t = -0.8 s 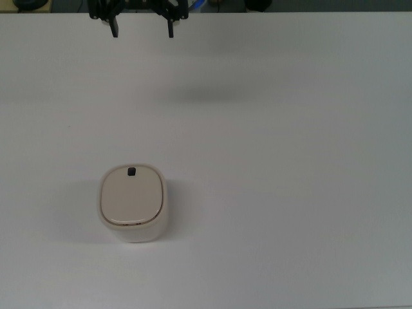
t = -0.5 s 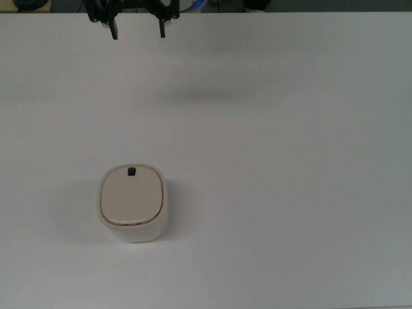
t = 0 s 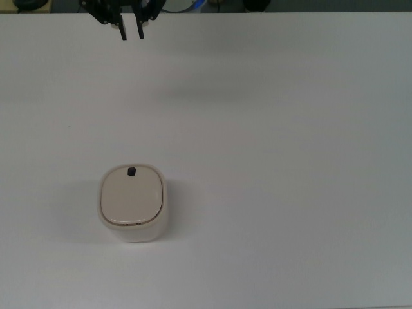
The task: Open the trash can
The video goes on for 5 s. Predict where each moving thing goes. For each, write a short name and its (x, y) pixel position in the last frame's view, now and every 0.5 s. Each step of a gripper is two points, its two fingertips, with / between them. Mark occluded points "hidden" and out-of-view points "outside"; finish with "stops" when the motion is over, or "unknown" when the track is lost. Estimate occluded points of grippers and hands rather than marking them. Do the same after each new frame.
gripper: (124, 37)/(141, 35) (133, 44)/(134, 44) (133, 85)/(134, 85) (130, 135)/(131, 135) (130, 160)/(130, 160) (131, 173)/(131, 173) (130, 176)/(131, 176) (130, 134)/(130, 134) (136, 79)/(137, 79) (134, 50)/(144, 49) (114, 49)/(152, 47)

